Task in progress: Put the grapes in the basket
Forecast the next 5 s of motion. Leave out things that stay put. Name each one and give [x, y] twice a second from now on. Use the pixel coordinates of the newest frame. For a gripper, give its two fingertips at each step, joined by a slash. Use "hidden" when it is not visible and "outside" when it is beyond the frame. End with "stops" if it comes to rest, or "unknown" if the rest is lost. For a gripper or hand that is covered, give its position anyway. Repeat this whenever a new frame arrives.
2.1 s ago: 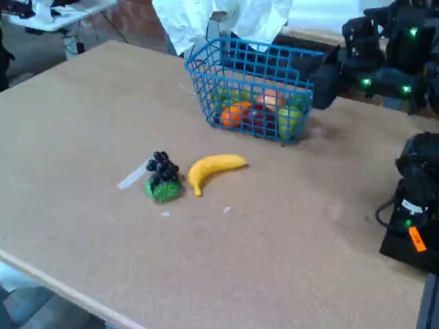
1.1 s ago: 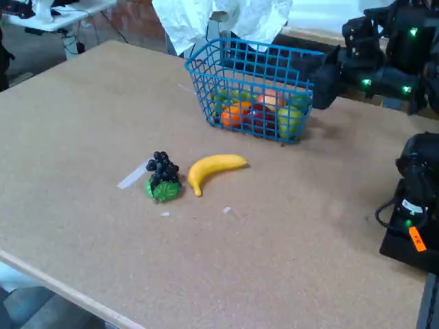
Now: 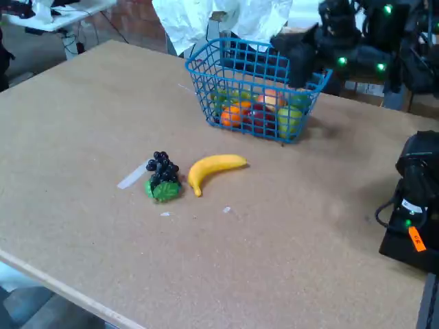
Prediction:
gripper: [270, 39]/[270, 39] [227, 28]/[227, 28] [197, 56]/[197, 56] [185, 114]/[186, 113] [176, 128]/[190, 118] [161, 162]/[176, 150] [146, 144]/[170, 140] [147, 156]/[173, 154] [153, 154]/[180, 153] [156, 158]/[183, 157] [151, 176]/[178, 175]

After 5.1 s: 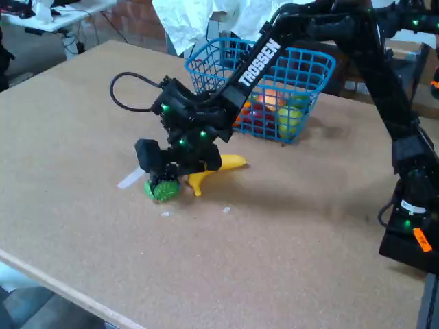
dark grapes with green leaves: [163, 178] [159, 177] [147, 151] [147, 139] [171, 175] [171, 175] [171, 175] [171, 176] [170, 176] [167, 171] [153, 154]
gripper: [150, 174]/[176, 174] [157, 174]/[167, 174] [141, 146]/[151, 146] [131, 77]/[133, 76] [155, 42]/[155, 42] [151, 71]/[156, 70] [155, 119]/[181, 109] [154, 167]/[180, 159] [157, 176]/[184, 169] [164, 177]/[177, 173] [147, 155]/[159, 152]

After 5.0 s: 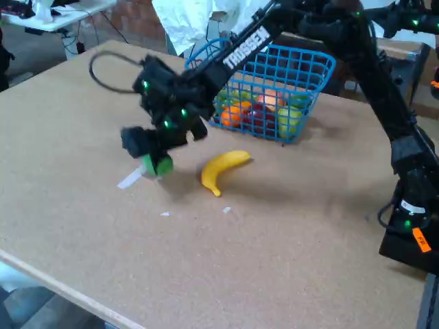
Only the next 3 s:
dark grapes with green leaves: [153, 154] [170, 67] [206, 10] [253, 21] [267, 52] [272, 60] [266, 95]
gripper: [147, 155]/[159, 152] [139, 66]/[150, 59] outside [257, 3]/outside [278, 58]/[288, 54] [274, 54]/[285, 51] [274, 50]/[302, 45]

